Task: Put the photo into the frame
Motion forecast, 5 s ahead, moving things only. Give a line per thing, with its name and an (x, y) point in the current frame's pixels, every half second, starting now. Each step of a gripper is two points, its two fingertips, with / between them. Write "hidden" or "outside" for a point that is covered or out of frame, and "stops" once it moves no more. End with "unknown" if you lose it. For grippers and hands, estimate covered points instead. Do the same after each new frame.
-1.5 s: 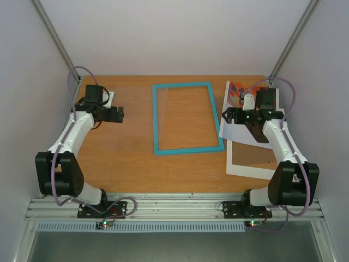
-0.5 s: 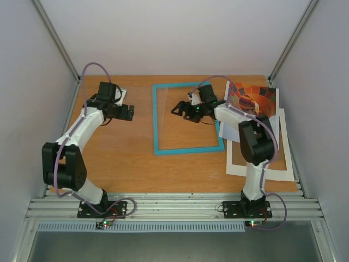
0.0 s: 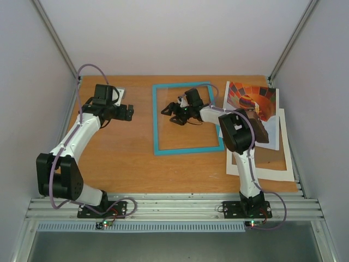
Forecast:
turquoise wooden picture frame: (187, 118) (187, 118) (187, 118) (187, 118) (186, 118) (172, 119) (168, 119) (163, 120) (162, 120) (158, 121) (158, 122)
clear plastic sheet: (134, 120) (147, 114) (161, 108) (200, 114) (224, 117) (233, 113) (235, 119) (236, 124) (235, 129) stops
robot's left gripper: (117, 108)/(135, 112) (118, 109)/(136, 112) (118, 108)/(136, 111) (133, 113)/(151, 115) (147, 117)/(162, 120) (132, 118)/(144, 120) (138, 113)/(151, 121) (162, 136)/(170, 149) (167, 151)/(169, 161) (170, 150)/(171, 153) (171, 146)/(172, 150)
robot's right gripper: (161, 116)/(170, 118) (156, 114)/(160, 116) (171, 104)/(171, 104) (220, 107)/(220, 107) (246, 109)/(246, 109) (257, 103)/(257, 103) (262, 105)/(262, 105) (262, 118)/(263, 118) (261, 126)/(270, 128) (252, 106)/(263, 105) (204, 114)/(210, 120)

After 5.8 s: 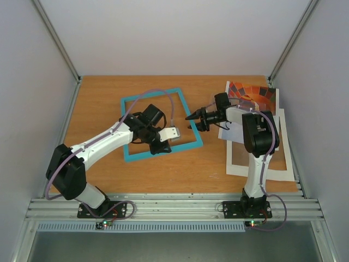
turquoise wooden picture frame: (160, 124) (162, 95) (164, 71) (149, 81) (132, 111) (135, 126) (140, 133) (142, 136) (144, 138) (144, 138) (149, 134)
robot's left gripper: (171, 149)/(172, 152) (158, 125)/(166, 142) (119, 97)/(138, 108) (65, 87)/(92, 85) (57, 86)/(85, 84) (85, 99)/(107, 101) (107, 113)/(125, 117) (116, 106)/(131, 111) (127, 111)/(139, 118) (126, 112)/(137, 118) (130, 115)/(133, 117)
robot's right gripper: (186, 121)/(188, 126) (186, 101)/(187, 102) (193, 73)/(195, 71) (177, 92)/(178, 87) (157, 121)/(156, 118) (156, 138)/(154, 137) (164, 151)/(156, 144) (171, 152)/(163, 140) (178, 160)/(169, 145) (165, 135)/(167, 112) (173, 93)/(182, 81)

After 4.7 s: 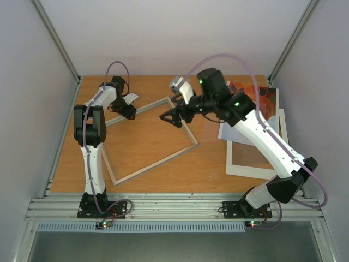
turquoise wooden picture frame: (144, 138) (152, 130) (154, 132) (162, 129) (167, 129) (167, 129) (161, 131) stops
clear plastic sheet: (235, 129) (235, 129) (235, 129) (235, 129) (235, 129) (235, 129) (235, 129) (235, 129) (234, 129) (215, 128) (196, 126)
robot's left gripper: (128, 113)/(136, 118) (129, 118)/(131, 118) (123, 130)/(125, 130) (132, 131)/(134, 131) (160, 117)/(176, 121) (205, 129)/(221, 134) (201, 134)/(215, 135) (208, 138)/(219, 138) (211, 137)/(213, 137) (213, 129)/(213, 129) (179, 120)/(179, 120)
robot's right gripper: (164, 121)/(170, 98) (175, 84)/(185, 80) (175, 71)/(183, 72) (184, 92)/(194, 90) (239, 119)/(252, 117) (259, 133)/(272, 133) (260, 143)/(271, 143) (262, 150)/(267, 150) (263, 150)/(267, 151) (260, 147)/(268, 147) (243, 118)/(253, 119)

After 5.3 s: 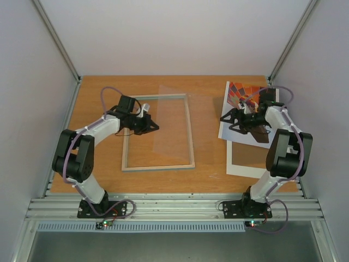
clear plastic sheet: (186, 126) (179, 130) (175, 129) (166, 127) (154, 126) (153, 129) (157, 131) stops
robot's left gripper: (160, 128)/(160, 128) (153, 139)/(153, 139) (152, 138)/(152, 138) (143, 135)/(143, 135) (124, 139)/(128, 138) (110, 139)/(121, 135) (112, 139)/(122, 134) (113, 139)/(123, 134) (113, 140)/(123, 135) (114, 140)/(124, 135) (111, 136)/(123, 131)
robot's right gripper: (221, 123)/(230, 124) (209, 130)/(216, 132) (205, 130)/(207, 131) (195, 126)/(195, 126) (178, 123)/(178, 123) (177, 125)/(177, 125) (182, 129)/(182, 129) (184, 128)/(184, 128) (184, 127)/(184, 127) (184, 127)/(187, 127) (187, 126)/(194, 123)

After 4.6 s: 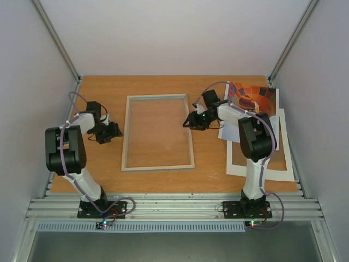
white mat border: (258, 141) (258, 141) (258, 141) (258, 141) (258, 141) (249, 138) (246, 136) (246, 136) (247, 137) (246, 134) (246, 130)
hot-air balloon photo: (250, 115) (250, 115) (250, 115) (250, 115) (250, 115) (249, 114) (248, 113) (248, 113) (249, 113) (247, 111) (246, 109)
robot's left gripper: (114, 140)/(124, 135) (110, 131)/(127, 127) (149, 107)/(164, 114) (191, 125)/(205, 132) (194, 140)/(208, 144) (195, 144)/(207, 146) (206, 147)/(216, 147) (208, 151)/(215, 150) (214, 151)/(217, 151) (215, 148)/(215, 148) (213, 131)/(213, 131)
robot's right gripper: (184, 128)/(189, 127) (188, 126)/(196, 123) (227, 118)/(237, 113) (243, 144)/(251, 140) (234, 160)/(238, 158) (219, 148)/(223, 148) (227, 140)/(231, 139) (236, 151)/(237, 151) (237, 151)/(238, 150) (237, 146)/(241, 144) (235, 139)/(245, 123)

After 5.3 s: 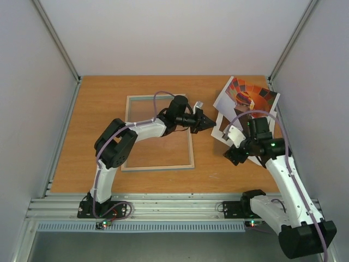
white mat border: (246, 126) (245, 122) (233, 123) (221, 123) (210, 127) (208, 135) (208, 131) (200, 125) (184, 128) (172, 130) (165, 132)
hot-air balloon photo: (246, 106) (246, 106) (242, 107) (238, 108) (235, 109) stops
robot's left gripper: (216, 126)/(216, 126) (215, 125)/(215, 125) (200, 123)/(209, 114) (172, 97)/(184, 104) (169, 112)/(173, 131) (183, 116)/(184, 133) (189, 130)/(189, 130) (180, 112)/(180, 112) (163, 116)/(163, 116) (148, 121)/(148, 121) (138, 119)/(138, 119)
robot's right gripper: (227, 157)/(233, 139) (232, 142)/(233, 136) (238, 128)/(238, 128) (253, 116)/(253, 116) (239, 126)/(239, 126) (233, 131)/(233, 131) (235, 137)/(236, 124) (218, 104)/(234, 77) (185, 73)/(196, 62) (178, 63)/(185, 61) (177, 61)/(183, 61)

